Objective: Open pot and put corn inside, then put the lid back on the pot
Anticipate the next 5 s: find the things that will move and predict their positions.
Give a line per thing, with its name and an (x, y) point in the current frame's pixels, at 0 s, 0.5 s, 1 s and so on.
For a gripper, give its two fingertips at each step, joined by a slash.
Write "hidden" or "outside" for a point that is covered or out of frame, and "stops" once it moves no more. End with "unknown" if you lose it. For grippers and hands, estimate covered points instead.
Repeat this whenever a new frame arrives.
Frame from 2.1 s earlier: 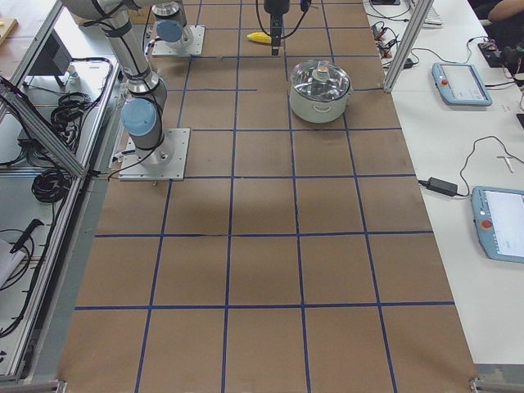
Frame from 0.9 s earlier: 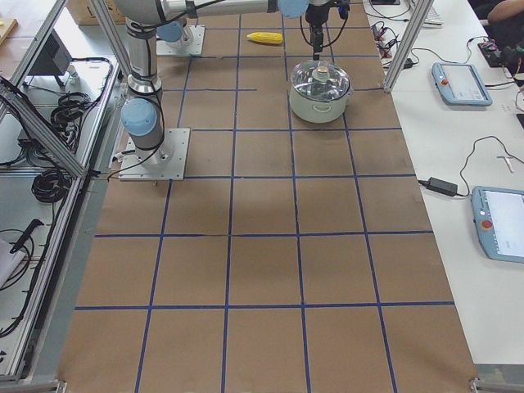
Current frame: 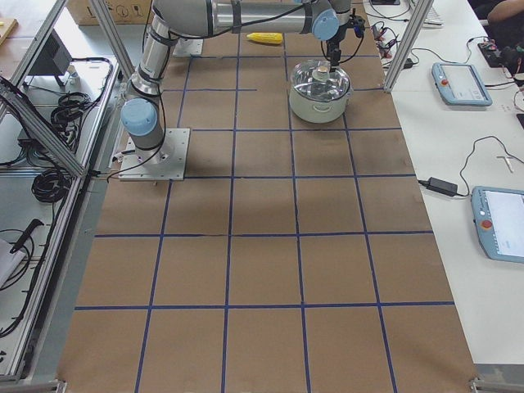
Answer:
glass pot lid: (320, 79) (320, 79) (320, 79) (320, 79) (320, 79) (323, 75) (329, 65) (334, 55) (327, 44) (311, 31) (295, 18)
robot's left gripper: outside outside outside outside outside outside outside outside outside/(273, 9) (269, 23)/(268, 33) (269, 35)/(268, 44)
robot's right gripper: (329, 58)/(332, 72) (326, 60)/(329, 73) (321, 63)/(324, 76) (320, 65)/(324, 77) (319, 67)/(322, 78) (317, 72)/(320, 80) (321, 68)/(323, 76) (331, 49)/(333, 57) (324, 27)/(326, 35) (297, 6)/(298, 14) (290, 3)/(291, 10)

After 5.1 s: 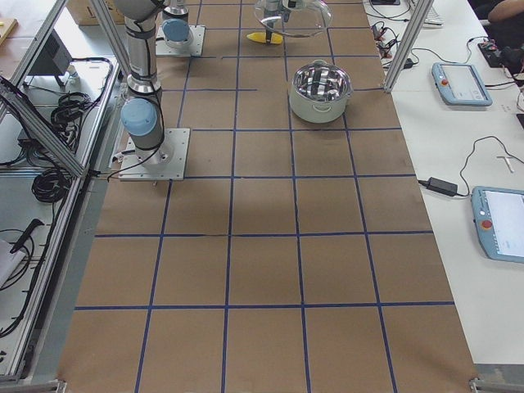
glass pot lid: (292, 16) (285, 35) (279, 55) (275, 60) (273, 61) (273, 61) (274, 61) (278, 61) (296, 60) (310, 65) (316, 70)
yellow corn cob: (265, 38) (277, 32) (288, 25) (305, 35) (323, 50) (322, 63) (320, 78) (318, 96) stops
robot's left gripper: (269, 36)/(268, 44) (272, 36)/(272, 40) (288, 27)/(288, 30) (310, 35)/(310, 38) (326, 51)/(326, 55) (325, 68)/(326, 72) (327, 69)/(328, 78) (328, 56)/(329, 68) (319, 22)/(320, 34) outside/(302, 4) outside
robot's right gripper: (289, 2)/(291, 10) (284, 14)/(286, 22) (276, 44)/(276, 53) (271, 52)/(271, 61) (270, 51)/(270, 60) (271, 51)/(271, 60) (271, 51)/(271, 60) (273, 51)/(273, 60) (292, 50)/(292, 59) (307, 55)/(308, 63) (314, 62)/(316, 70)

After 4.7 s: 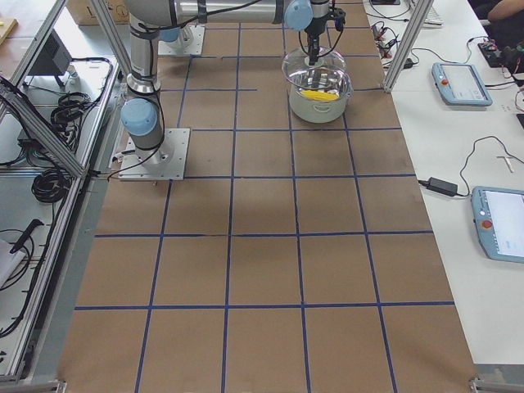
glass pot lid: (314, 68) (318, 72) (321, 75) (323, 79) stops
robot's right gripper: (310, 58)/(312, 66) (316, 64)/(317, 72) (319, 68)/(321, 76) (320, 71)/(322, 79) (319, 72)/(321, 80) (319, 73)/(321, 80) (319, 72)/(321, 81) (322, 61)/(326, 75) (312, 44)/(315, 59) (281, 37)/(282, 52) (270, 49)/(269, 66)

